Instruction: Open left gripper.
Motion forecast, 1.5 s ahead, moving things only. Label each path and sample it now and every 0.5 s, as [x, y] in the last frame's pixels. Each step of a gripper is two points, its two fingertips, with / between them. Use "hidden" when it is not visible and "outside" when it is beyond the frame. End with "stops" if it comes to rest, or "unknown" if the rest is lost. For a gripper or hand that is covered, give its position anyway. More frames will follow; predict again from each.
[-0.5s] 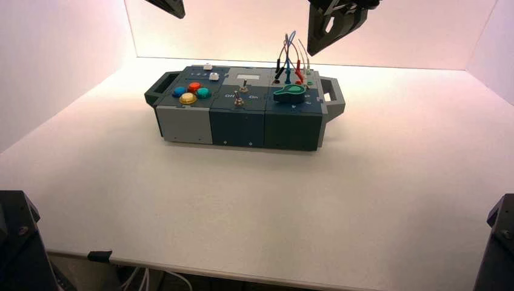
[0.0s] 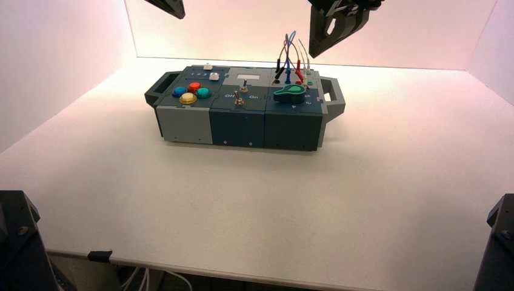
robot's left gripper: [179, 8]/[179, 8] [179, 8]/[179, 8] [167, 3]/[189, 0] [156, 2]/outside

